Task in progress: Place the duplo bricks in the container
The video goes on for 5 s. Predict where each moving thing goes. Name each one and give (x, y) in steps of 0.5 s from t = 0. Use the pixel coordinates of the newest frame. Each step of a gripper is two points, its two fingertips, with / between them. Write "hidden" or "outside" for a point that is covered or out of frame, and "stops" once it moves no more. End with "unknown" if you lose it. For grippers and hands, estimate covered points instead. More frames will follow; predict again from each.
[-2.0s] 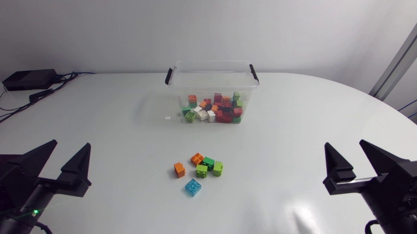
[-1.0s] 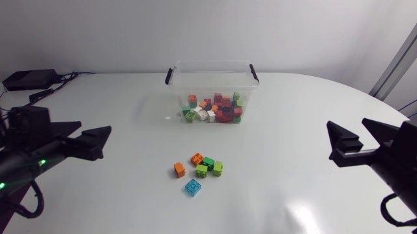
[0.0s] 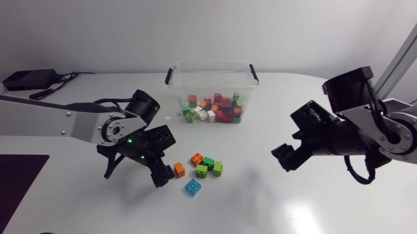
orange duplo brick: (179, 170) (179, 170) (180, 170) (180, 171) (180, 172) (181, 169) (182, 150) (187, 104) (186, 65) (192, 67) (188, 106)
lime green duplo brick: (218, 168) (218, 168) (218, 168) (218, 168) (219, 168) (219, 168) hidden hidden hidden hidden (217, 111)
robot's left gripper: (163, 159)/(173, 181) (172, 164)/(179, 182) (180, 170)/(184, 182) (182, 168)/(185, 179) (181, 169)/(183, 182) (179, 167)/(182, 185) (179, 170)/(181, 178) (187, 100)/(192, 107) (186, 69)/(192, 74) (189, 65)/(198, 69) (163, 70)/(181, 83)
robot's right gripper: (270, 158)/(292, 141) (241, 179)/(258, 156) (228, 185)/(242, 162) (217, 186)/(225, 163) (214, 184)/(220, 162) (214, 178)/(217, 167) (221, 166)/(224, 158) (230, 100)/(236, 94) (229, 70)/(236, 66) (224, 71)/(233, 66) (232, 76)/(251, 64)

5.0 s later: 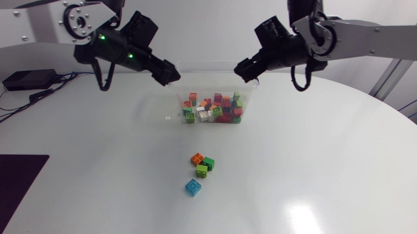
light blue duplo brick: (193, 187) hidden hidden hidden hidden (179, 167) (174, 134) (179, 79) (187, 66) (194, 92) (197, 105)
dark green duplo brick: (208, 163) (208, 163) (208, 163) (208, 163) (208, 163) (210, 160) (215, 144) (227, 84) (229, 60) (228, 89) (228, 109)
robot's left gripper: (163, 70)/(181, 83) (170, 152)/(184, 175) (178, 175)/(192, 197) (186, 185)/(197, 202) (185, 185)/(191, 194) (169, 175)/(175, 183) (169, 135)/(176, 141) (173, 71)/(182, 77) (184, 59)/(193, 63) (173, 60)/(191, 68) (159, 98)/(171, 119)
robot's right gripper: (232, 76)/(251, 64) (226, 138)/(242, 118) (218, 165)/(230, 144) (214, 180)/(223, 160) (211, 177)/(219, 159) (206, 169)/(212, 157) (214, 154)/(216, 149) (221, 97)/(226, 93) (222, 61)/(226, 58) (223, 68)/(239, 59) (216, 123)/(229, 101)

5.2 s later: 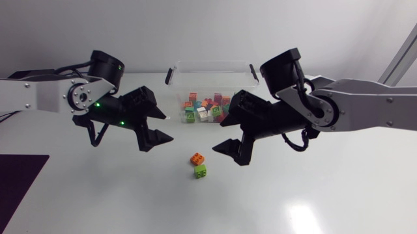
orange duplo brick: (197, 159) (197, 159) (197, 159) (197, 160) (199, 160) (199, 130) (192, 69) (189, 46) (189, 59) (188, 78) (188, 98)
lime green duplo brick: (200, 171) (200, 171) (200, 171) (203, 172) (218, 160) (238, 118) (241, 71) (232, 53) (227, 64) (226, 83) (225, 102)
robot's left gripper: (167, 121)/(173, 144) (187, 145)/(186, 168) (196, 150)/(192, 172) (199, 156)/(194, 174) (199, 165)/(196, 173) (197, 134)/(195, 143) (190, 71)/(194, 78) (186, 52)/(191, 56) (183, 53)/(197, 61) (139, 40)/(160, 49) (95, 55)/(121, 67)
robot's right gripper: (212, 155)/(220, 129) (208, 187)/(212, 162) (202, 184)/(204, 162) (201, 185)/(201, 178) (220, 168)/(221, 161) (237, 133)/(238, 127) (237, 74)/(240, 70) (227, 60)/(232, 57) (217, 74)/(229, 66) (253, 56)/(273, 46) (300, 66)/(332, 53)

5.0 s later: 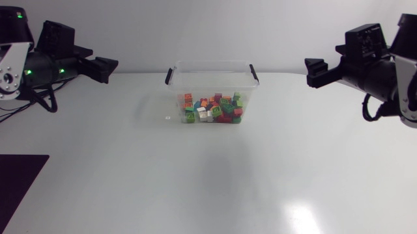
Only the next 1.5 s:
robot's left gripper: (95, 55)/(121, 67) (59, 82)/(92, 92) (49, 107)/(86, 117) (48, 127)/(86, 133)
robot's right gripper: (300, 66)/(332, 53) (329, 100)/(368, 88) (344, 130)/(389, 120) (335, 140)/(376, 136)

